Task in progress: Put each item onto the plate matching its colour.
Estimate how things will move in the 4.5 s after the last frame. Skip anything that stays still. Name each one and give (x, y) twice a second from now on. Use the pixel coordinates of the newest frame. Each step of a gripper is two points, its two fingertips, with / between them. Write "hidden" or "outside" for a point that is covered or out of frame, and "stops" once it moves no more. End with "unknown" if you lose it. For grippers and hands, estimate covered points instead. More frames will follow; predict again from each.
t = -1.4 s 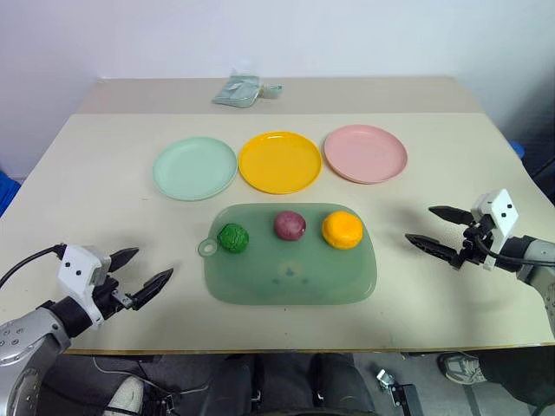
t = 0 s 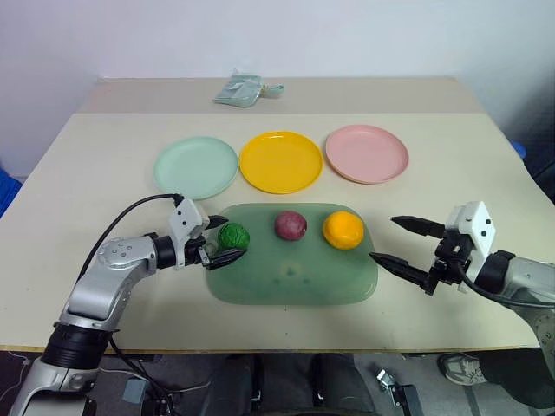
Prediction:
green bumpy vegetable: (233, 237) (191, 178) (174, 164) (172, 171) (173, 175) stops
purple round fruit: (290, 225) (294, 225) (292, 226) (287, 226) (310, 182) (355, 149) (368, 157) hidden (369, 158) (369, 158)
yellow-orange citrus fruit: (343, 230) (346, 230) (345, 230) (343, 230) (342, 230) (340, 229) (339, 230) (322, 187) (292, 166) (283, 165)
left gripper: (247, 250)/(229, 219) (206, 181)/(183, 167) (205, 189)/(181, 174) (228, 240)/(206, 212) (247, 269)/(225, 233) (261, 272)/(239, 235) (267, 273)/(245, 235) (253, 260)/(229, 227) (216, 238)/(182, 218) (148, 230)/(103, 222)
right gripper: (369, 253)/(390, 218) (351, 246)/(372, 209) (320, 240)/(338, 207) (293, 236)/(307, 211) (302, 191)/(313, 172) (335, 143)/(356, 130) (333, 203)/(352, 179) (308, 200)/(329, 172) (276, 170)/(295, 151) (353, 197)/(377, 177)

